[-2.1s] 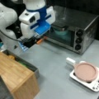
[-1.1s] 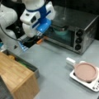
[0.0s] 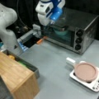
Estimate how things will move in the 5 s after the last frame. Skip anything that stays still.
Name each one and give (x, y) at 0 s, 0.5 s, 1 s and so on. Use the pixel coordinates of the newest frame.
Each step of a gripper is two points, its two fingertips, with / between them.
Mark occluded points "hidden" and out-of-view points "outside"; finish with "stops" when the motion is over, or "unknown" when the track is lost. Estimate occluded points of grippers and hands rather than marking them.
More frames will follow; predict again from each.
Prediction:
glass oven door: (58, 34) (58, 34) (58, 34) (57, 34) (56, 34) (54, 36) (52, 40) (50, 45) (50, 49) (49, 50) (49, 50)
gripper: (52, 25)/(59, 16) (55, 22)/(62, 13) (58, 23)/(65, 15) (58, 26)/(64, 17) (57, 28)/(63, 19) (56, 33)/(61, 23) (50, 44)/(55, 33) (48, 48)/(52, 38) (45, 53)/(49, 42) (44, 53)/(49, 42) (46, 51)/(50, 41)

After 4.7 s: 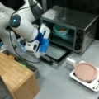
gripper: (45, 52)/(49, 42) (47, 50)/(50, 40) (48, 49)/(48, 39) (48, 48)/(45, 38) (50, 44)/(46, 35) (53, 42)/(49, 33) (58, 41)/(54, 32) (58, 41)/(54, 32) (57, 41)/(54, 33) (56, 37)/(55, 35) (55, 38)/(55, 36)

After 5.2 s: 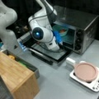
metal oven tray: (62, 35) (61, 36) (59, 38) (57, 39) (56, 40) (56, 41) stops
teal bowl: (60, 30) (58, 32) (57, 33) (55, 35) (54, 35) (55, 36) (55, 36) (55, 36) stops
orange toy carrot: (62, 31) (60, 33) (58, 35) (56, 36) (56, 37) (56, 38) (56, 38) stops
gripper: (55, 38)/(54, 37) (53, 41)/(52, 39) (51, 42)/(50, 40) (49, 44)/(48, 42) (48, 44)/(47, 42) (49, 47)/(46, 39) (50, 49)/(46, 39) (49, 49)/(45, 39) (48, 49)/(45, 39) (47, 48)/(46, 38) (47, 46)/(49, 36)

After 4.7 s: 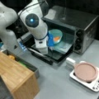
teal bowl: (54, 37) (54, 37) (54, 37) (54, 37) (54, 37) (53, 37) (52, 37) (52, 37) (52, 39) (55, 44) (59, 48)
orange toy carrot: (56, 39) (56, 39) (56, 39) (56, 39) (56, 39) hidden hidden (53, 37) (52, 40) (55, 44) (59, 48)
gripper: (47, 48)/(47, 37) (48, 46)/(50, 36) (48, 46)/(51, 37) (47, 47)/(50, 38) (48, 46)/(50, 39) (49, 43)/(49, 42) (49, 42)/(50, 42) (48, 41)/(48, 41) (47, 44)/(47, 43) (48, 49)/(48, 48) (53, 53)/(54, 53)

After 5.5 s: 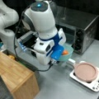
teal bowl: (63, 52) (67, 67) (71, 81) (68, 89) (67, 93) (67, 95) stops
orange toy carrot: (63, 52) (68, 66) (72, 80) (69, 87) (69, 90) (68, 93) (68, 93) hidden hidden hidden (67, 93)
gripper: (56, 58)/(56, 58) (59, 75)/(59, 75) (63, 88)/(64, 87) (61, 97)/(61, 97) outside outside outside/(67, 97) outside/(68, 97) outside/(69, 96) (62, 97)/(71, 85) (62, 79)/(72, 69)

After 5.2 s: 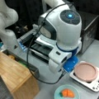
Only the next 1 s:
gripper: (60, 71)/(70, 61) (54, 59)/(63, 51) (52, 57)/(61, 49)

